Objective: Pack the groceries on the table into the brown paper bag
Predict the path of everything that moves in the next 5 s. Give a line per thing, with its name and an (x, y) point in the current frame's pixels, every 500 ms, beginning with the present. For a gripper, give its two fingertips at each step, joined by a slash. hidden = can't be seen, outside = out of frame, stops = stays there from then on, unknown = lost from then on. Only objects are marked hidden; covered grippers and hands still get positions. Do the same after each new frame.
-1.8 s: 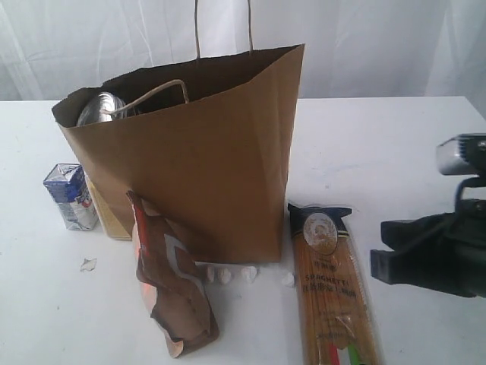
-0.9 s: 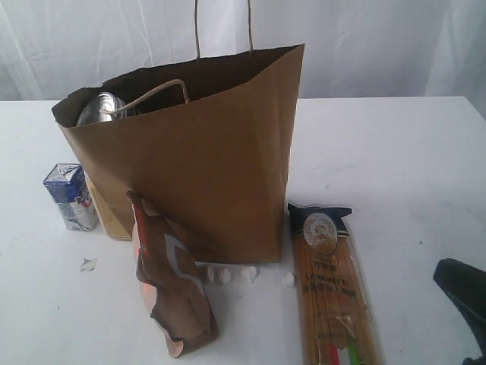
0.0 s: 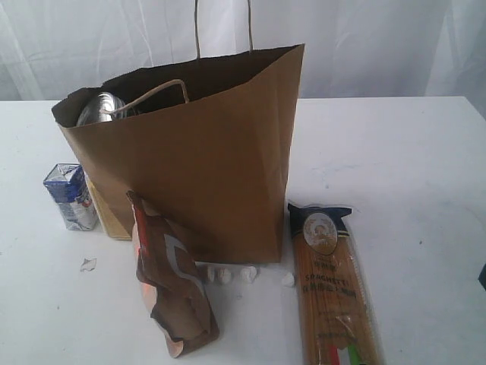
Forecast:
brown paper bag: (194, 152) (194, 152) (194, 152) (194, 152) (194, 152) (194, 152) (194, 152) (195, 152) (200, 153) (205, 153) (205, 153)
silver metal can: (106, 120) (106, 120) (106, 120) (106, 120) (106, 120) (106, 120) (106, 120) (108, 123) (111, 133) (115, 143) (115, 143)
robot's left gripper: outside outside outside outside outside outside/(39, 91) (15, 105)/(63, 98) (35, 101)/(81, 98) (35, 96)/(89, 93) (21, 82)/(77, 78) outside/(41, 50)

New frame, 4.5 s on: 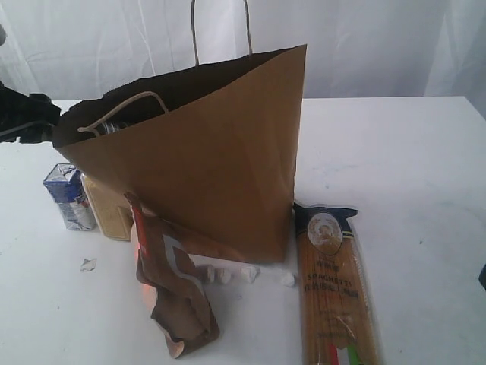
robot's left gripper: (21, 82)/(77, 78) outside/(41, 50) outside/(40, 85) (4, 93)/(55, 75) (12, 74)/(60, 54) outside (1, 25)/(52, 12) outside/(45, 19) (24, 37)/(81, 38) (29, 42)/(86, 43) (52, 72)/(106, 74)
robot's right gripper: outside outside outside outside outside outside (473, 109)/outside (263, 53)/(323, 83) (229, 23)/(285, 56) (220, 60)/(275, 84) (220, 84)/(269, 103)

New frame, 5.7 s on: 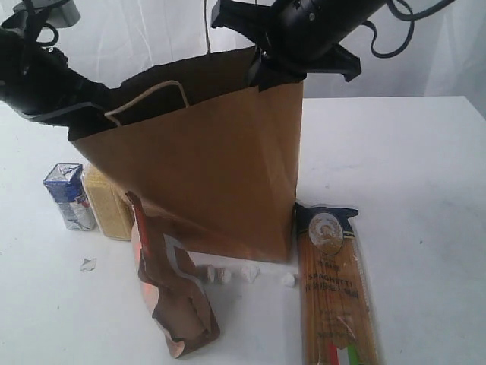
brown paper bag: (208, 151) (228, 146) stops
robot's left gripper: (122, 74)/(125, 74) (138, 6)/(141, 6) (173, 51)/(175, 51) (169, 34)/(223, 29) outside outside (30, 78)/(99, 96) outside/(56, 79) outside/(68, 99) (17, 106)/(83, 107) (29, 115)/(92, 117)
robot's right gripper: (249, 84)/(250, 84) (282, 94)/(282, 94) (282, 84)/(282, 84) (284, 41)/(284, 41) (290, 21)/(290, 21) outside outside (479, 215)/(479, 215) (459, 245)/(459, 245) stops

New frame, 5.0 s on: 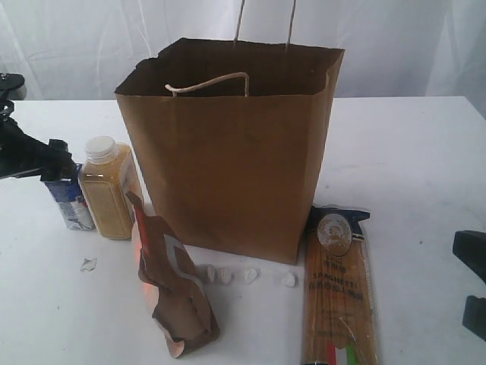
blue and white milk carton: (71, 197) (71, 197) (71, 196) (71, 195) (55, 165) hidden hidden hidden (258, 47) (270, 83) (267, 108)
robot's left gripper: (29, 115)/(92, 117) (45, 120)/(106, 120) (45, 114)/(107, 113) (65, 136)/(109, 136) (43, 96)/(80, 98) outside outside outside outside outside/(306, 15) outside
robot's right gripper: (459, 244)/(459, 244) (459, 244)/(459, 244) (459, 244)/(459, 244) (459, 244)/(459, 244) (459, 244)/(459, 244) (464, 277)/(464, 277) (455, 329)/(455, 329) stops

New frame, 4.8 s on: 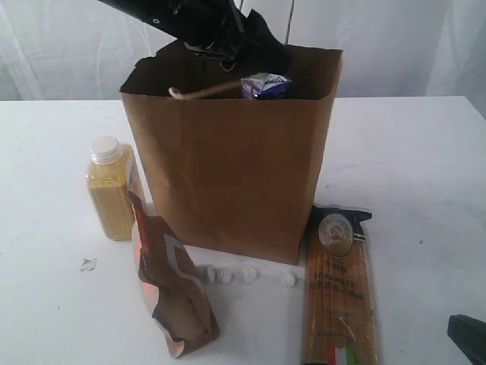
yellow grain bottle with white cap: (115, 190) (115, 190) (115, 190) (115, 190) (115, 190) (115, 190) (115, 190) (115, 190) (115, 190) (104, 171) (86, 140)
robot's left gripper: outside outside outside outside outside outside/(7, 40) (54, 72)/(100, 60) (101, 69)/(149, 58) (112, 91)/(158, 83) (112, 104)/(158, 95) (132, 127)/(177, 120)
robot's right gripper: (454, 327)/(454, 327) (454, 327)/(454, 327) (454, 327)/(454, 327) (454, 327)/(454, 327) (460, 317)/(460, 317) stops

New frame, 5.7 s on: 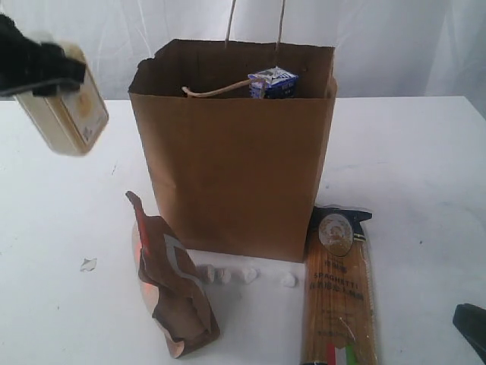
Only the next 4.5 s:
yellow grain bottle with white cap: (62, 97) (150, 49) (219, 15) (211, 34) (205, 54) (207, 88) (205, 141) hidden hidden hidden
robot's left gripper: outside outside outside outside outside outside/(243, 3) outside outside outside outside

